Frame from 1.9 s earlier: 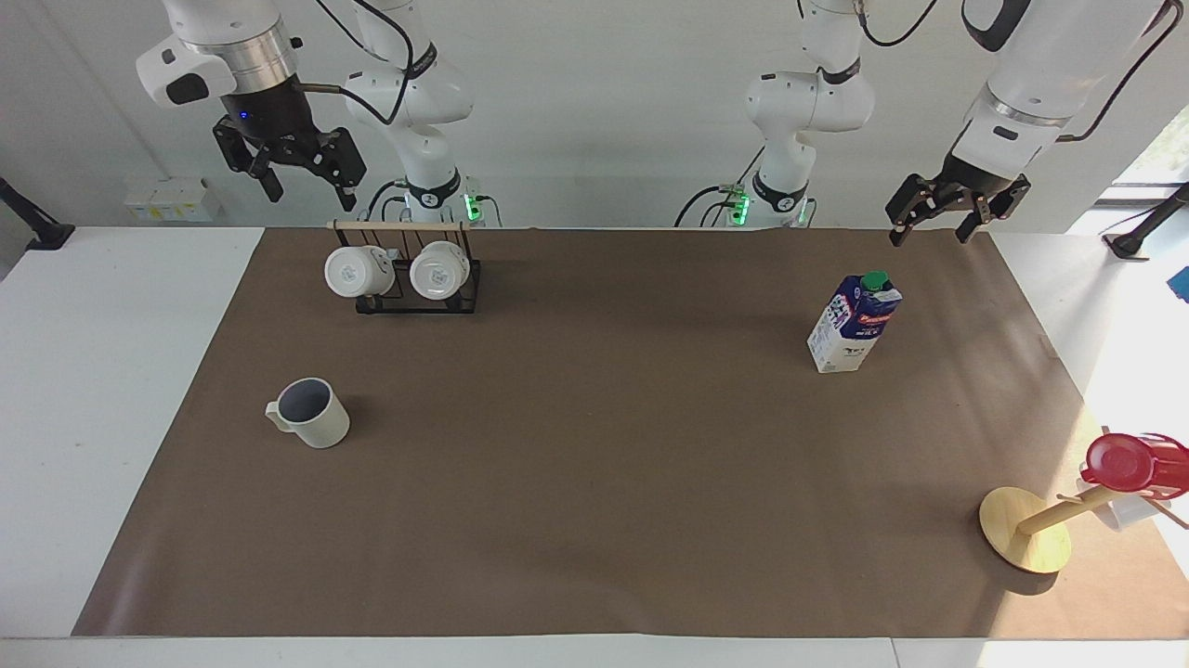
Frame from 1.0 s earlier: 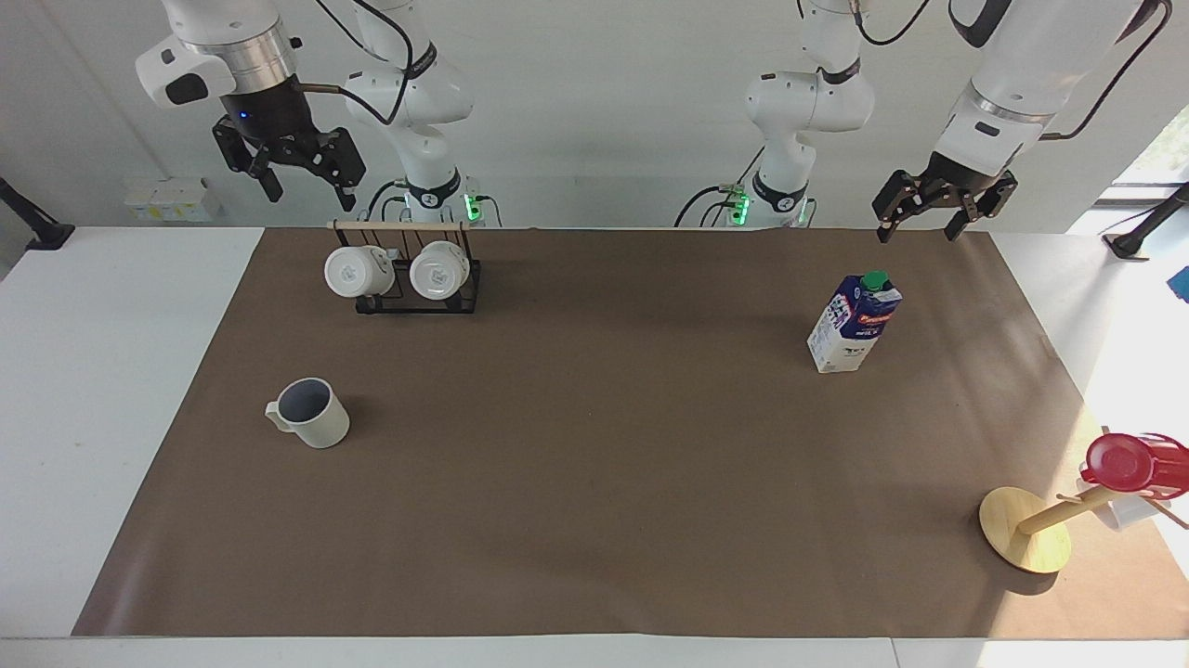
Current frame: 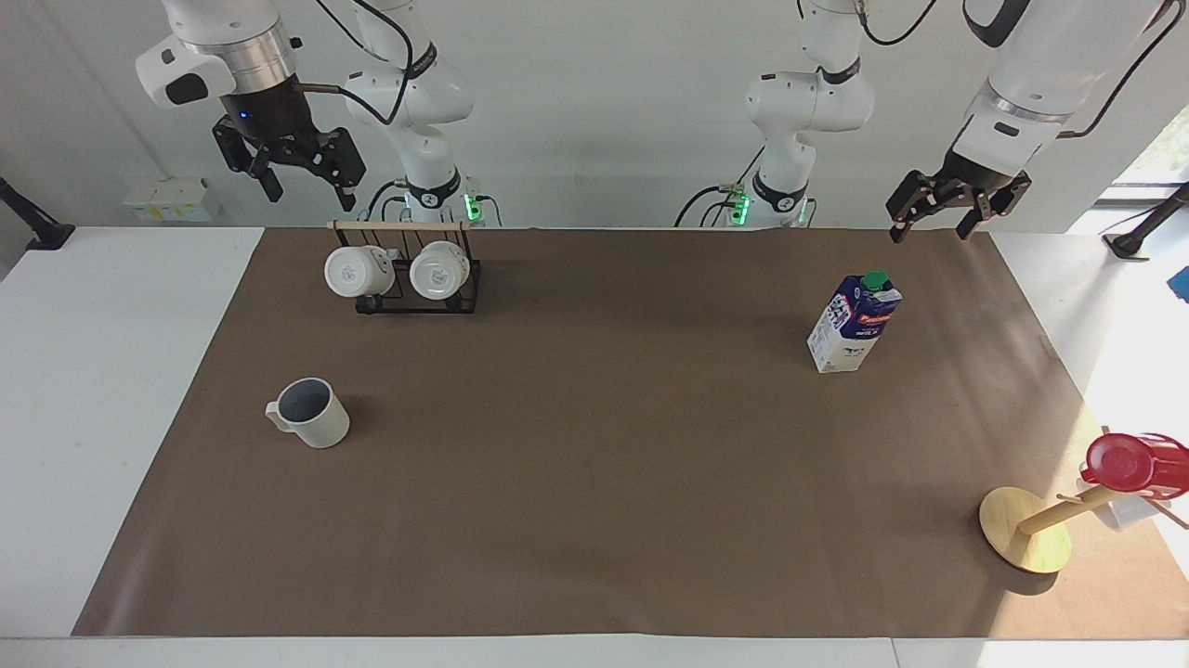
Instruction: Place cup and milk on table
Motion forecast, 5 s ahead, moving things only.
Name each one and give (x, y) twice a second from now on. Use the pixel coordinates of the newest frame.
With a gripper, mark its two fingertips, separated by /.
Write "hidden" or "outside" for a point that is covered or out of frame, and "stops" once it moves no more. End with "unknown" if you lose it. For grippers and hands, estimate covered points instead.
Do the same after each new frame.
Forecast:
robot's right gripper: (279, 196)/(347, 205) (279, 196)/(347, 205) (279, 196)/(347, 205) (278, 196)/(346, 205) (279, 196)/(347, 205) (277, 199)/(345, 208) (267, 244)/(337, 250) (279, 330)/(341, 336) (297, 373)/(355, 376) (302, 398)/(357, 399) (319, 403)/(346, 404)

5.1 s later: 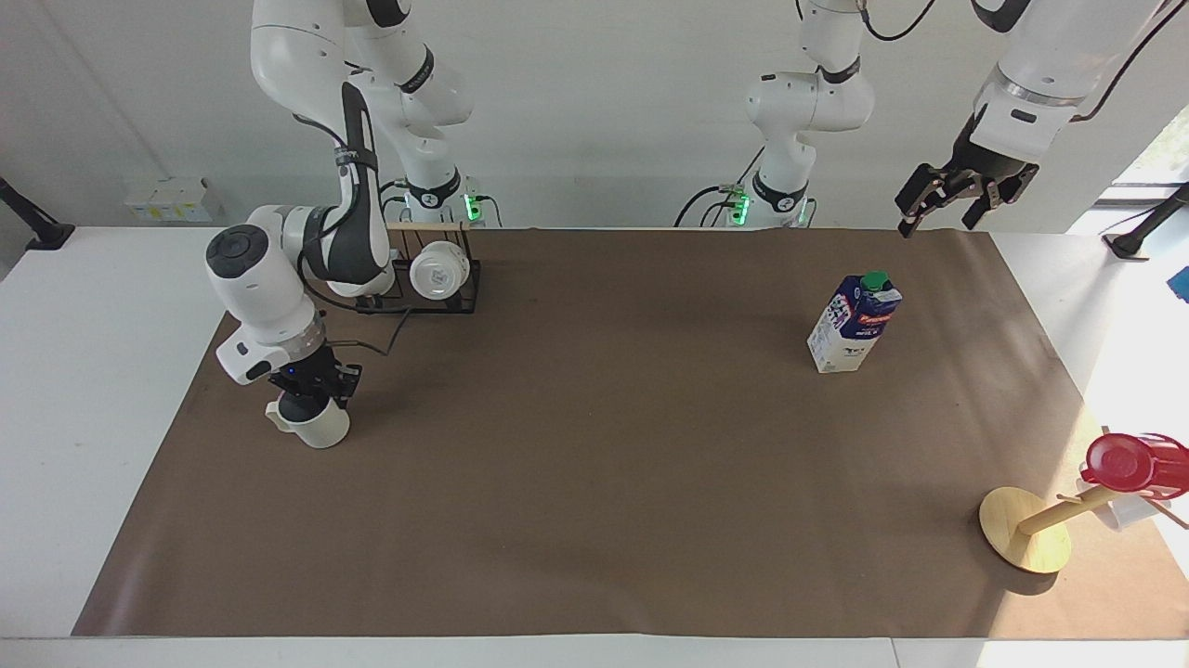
white mug with dark interior: (310, 412) (311, 408) (337, 395) (431, 381) (532, 360) (591, 352) (650, 341) (666, 340) (670, 343) stops
robot's left gripper: (906, 230)/(965, 222) (905, 229)/(964, 222) (904, 229)/(962, 221) (904, 229)/(962, 221) (903, 229)/(962, 221) (897, 224)/(955, 216) (895, 223)/(952, 215) (892, 225)/(949, 218) (885, 240)/(941, 234) (877, 252)/(932, 249) (857, 258)/(910, 259)
robot's right gripper: (326, 404)/(341, 404) (335, 405)/(338, 405) (356, 389)/(358, 389) (461, 376)/(464, 376) (567, 357)/(569, 358) (656, 342)/(659, 343) (685, 343)/(688, 343) (693, 341)/(695, 342) (688, 345)/(695, 347) (675, 337)/(717, 344) (578, 309)/(638, 318)

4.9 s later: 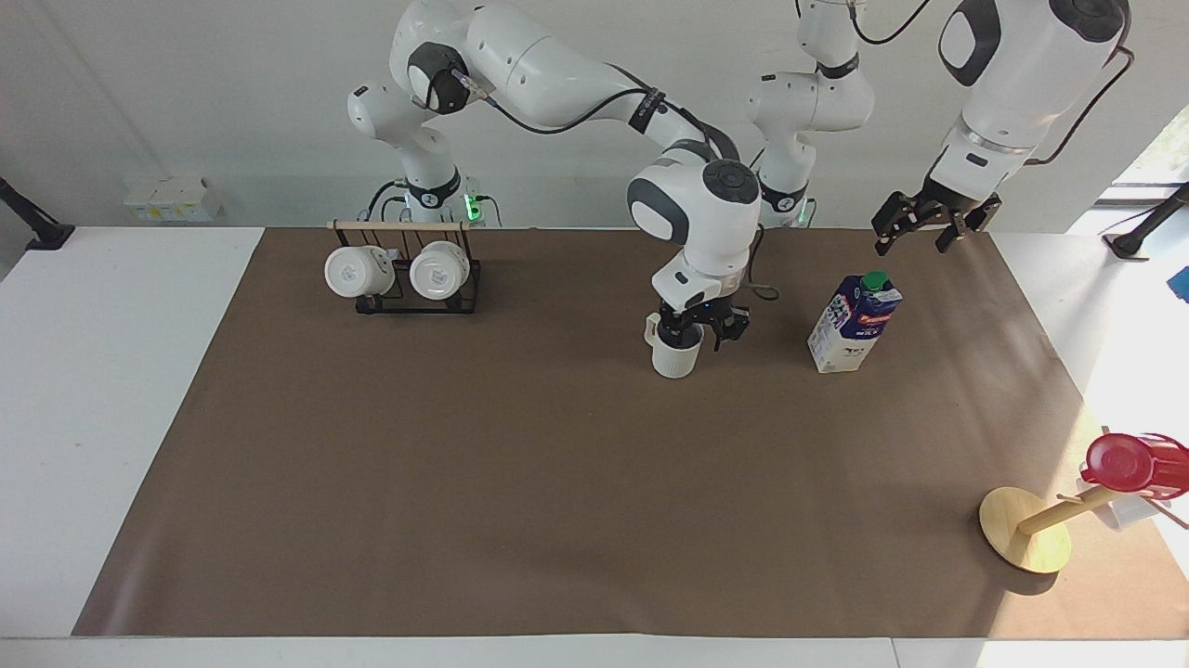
blue and white milk carton: (853, 323) (853, 323) (853, 323) (855, 325) (855, 321) (825, 319) (763, 317) (751, 326) (744, 331) stops
robot's left gripper: (859, 256)/(912, 257) (850, 268)/(903, 270) (846, 280)/(891, 283) (853, 284)/(882, 286) (855, 282)/(881, 283) (793, 276)/(819, 275) (762, 277)/(786, 276) (748, 285)/(772, 284) (740, 292)/(764, 292) stops
robot's right gripper: (596, 314)/(656, 324) (440, 273)/(505, 284) (306, 229)/(377, 237) (295, 206)/(365, 214) (304, 196)/(373, 203) stops

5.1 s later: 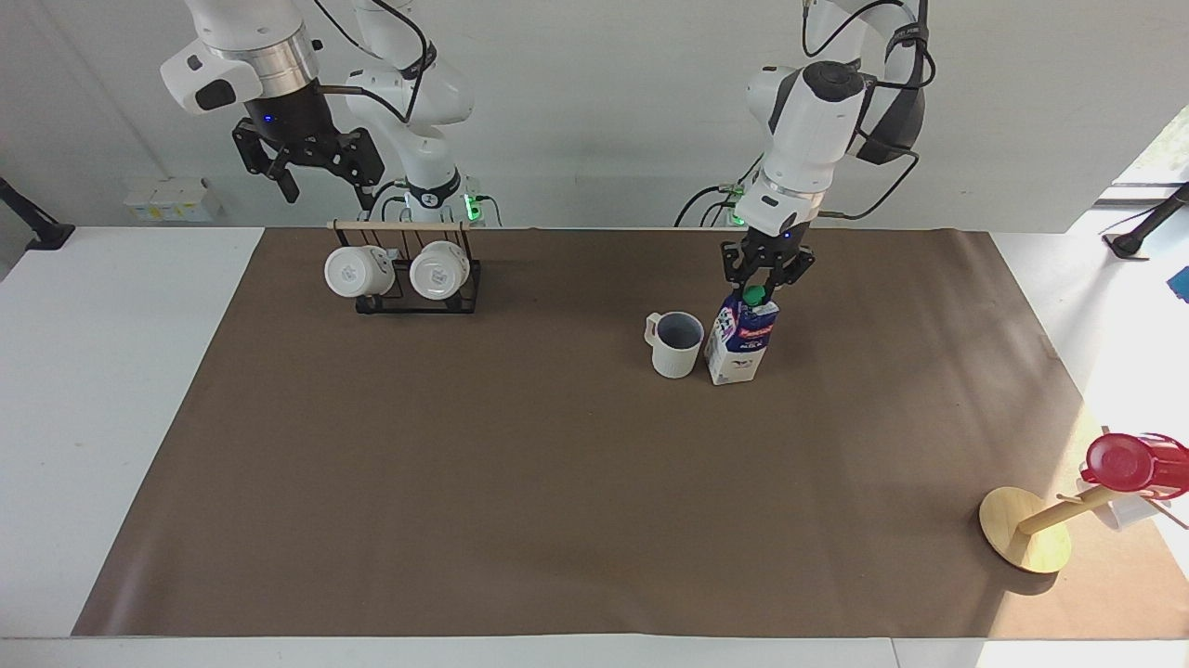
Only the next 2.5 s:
robot's left gripper: (736, 298)/(761, 298) (727, 290)/(776, 292) (783, 233)/(841, 233) (892, 196)/(952, 193) (915, 190)/(975, 186) (943, 191)/(1002, 185)

